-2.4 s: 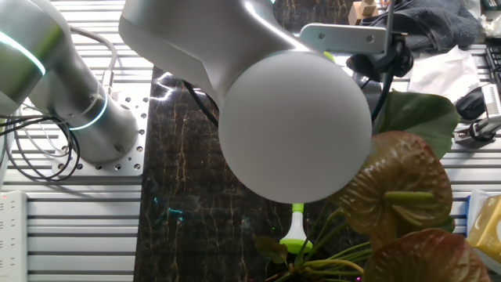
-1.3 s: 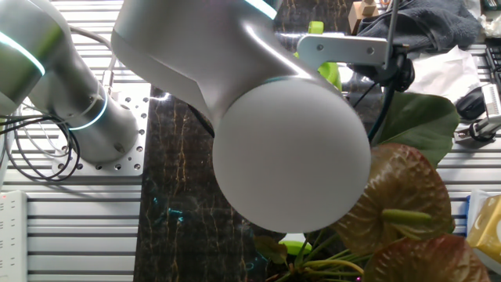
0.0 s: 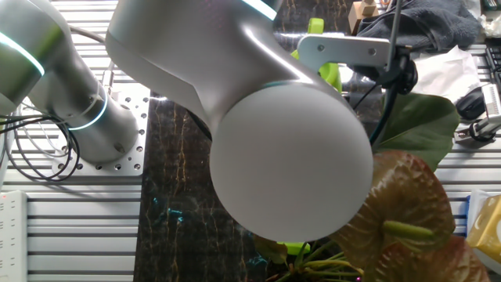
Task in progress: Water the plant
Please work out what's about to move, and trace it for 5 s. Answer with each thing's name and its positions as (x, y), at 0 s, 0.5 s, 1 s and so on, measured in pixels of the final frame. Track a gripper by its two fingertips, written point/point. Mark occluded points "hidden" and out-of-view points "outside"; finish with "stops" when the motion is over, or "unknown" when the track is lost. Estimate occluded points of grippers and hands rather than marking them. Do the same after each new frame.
black robot gripper: (305, 99)/(315, 99) (303, 93)/(313, 94) (301, 88)/(311, 89) (300, 86)/(310, 87) stops

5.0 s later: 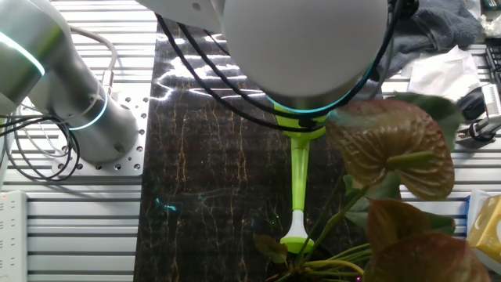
green watering can: (302, 122) (302, 123) (303, 123) (302, 123) (301, 123) (300, 123) (298, 123) (297, 121) (296, 119) (294, 115) (292, 112)
black robot gripper: (301, 82)/(311, 83) (301, 82)/(311, 82) (301, 81)/(312, 82) (302, 81)/(312, 82) (302, 81)/(312, 81) (302, 81)/(312, 81) (301, 81)/(311, 81) (300, 79)/(310, 80) (298, 75)/(308, 76) (296, 70)/(306, 70) (294, 66)/(305, 67)

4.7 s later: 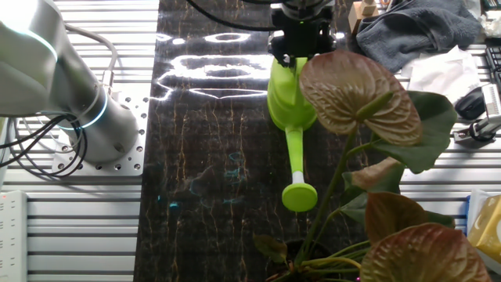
black robot gripper: (295, 68)/(305, 69) (293, 65)/(304, 66) (293, 63)/(304, 64) (294, 65)/(305, 65) (296, 66)/(306, 67) (297, 71)/(307, 72) (298, 77)/(308, 78) (298, 78)/(308, 79) (298, 79)/(308, 80) (290, 79)/(316, 80) (281, 62)/(326, 63)

